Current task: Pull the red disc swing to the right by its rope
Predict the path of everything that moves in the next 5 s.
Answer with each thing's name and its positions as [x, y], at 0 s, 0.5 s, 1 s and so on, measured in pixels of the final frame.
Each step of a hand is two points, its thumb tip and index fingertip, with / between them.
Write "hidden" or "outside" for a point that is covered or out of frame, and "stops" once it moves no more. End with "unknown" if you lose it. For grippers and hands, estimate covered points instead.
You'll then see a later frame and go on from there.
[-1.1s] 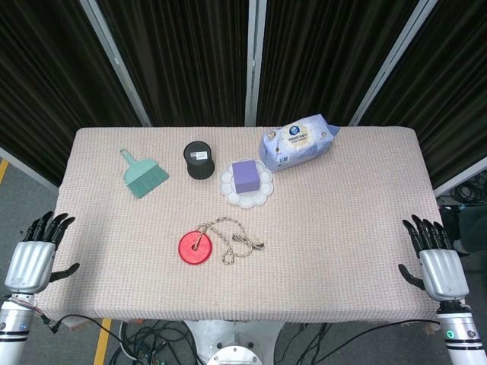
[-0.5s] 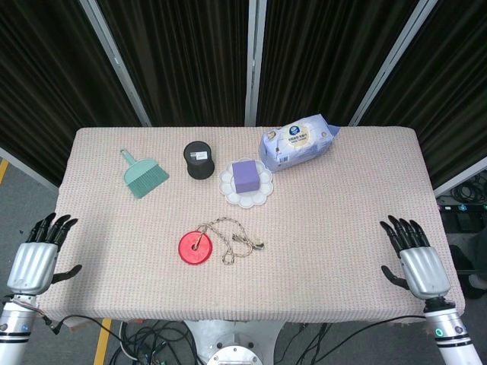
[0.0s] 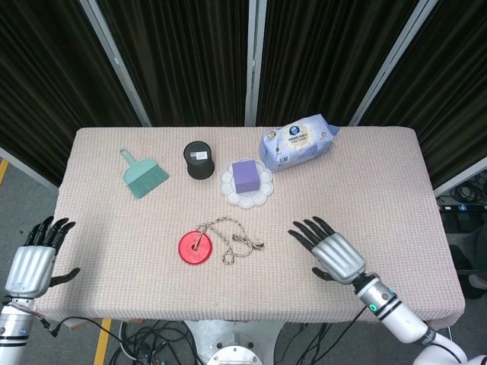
red disc swing: [195, 248] [195, 248] [195, 248] [195, 248] [195, 248] [195, 248] [195, 248] [195, 248] [196, 247] [212, 244] [257, 242]
beige braided rope: [230, 238] [230, 238] [230, 238] [230, 238] [230, 238] [230, 240] [230, 241] [230, 243] [232, 242] [250, 238] [295, 236]
left robot hand: [79, 269]/[75, 223] [75, 272]/[70, 226] [72, 274]/[65, 227] [71, 273]/[64, 228] [70, 275]/[63, 228] [70, 275]/[63, 229] [71, 275]/[64, 229] [70, 274]/[64, 229] [71, 274]/[64, 228] [72, 273]/[65, 227] [73, 271]/[67, 225]
right robot hand: [313, 269]/[288, 231] [270, 264]/[241, 232] [261, 262]/[233, 231] [258, 260]/[232, 229] [255, 257]/[231, 231] [256, 255]/[238, 236] [257, 253]/[243, 237] [254, 253]/[245, 240] [258, 251]/[249, 238] [278, 242]/[271, 229] [325, 237]/[320, 226]

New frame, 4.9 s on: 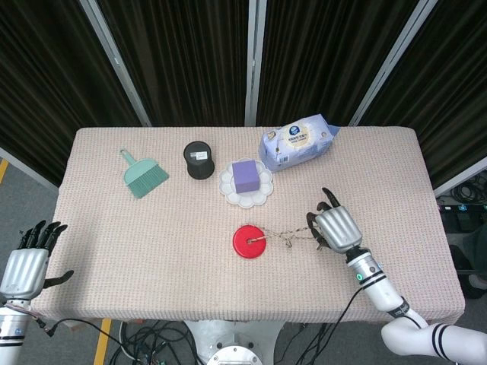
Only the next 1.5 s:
red disc swing: [249, 242] [292, 240] [320, 240] [329, 240]
beige braided rope: [286, 236] [330, 235] [357, 235] [363, 235]
right robot hand: [316, 237]/[310, 226] [363, 237]/[359, 227] [389, 238]/[386, 228] [387, 237]/[384, 227]

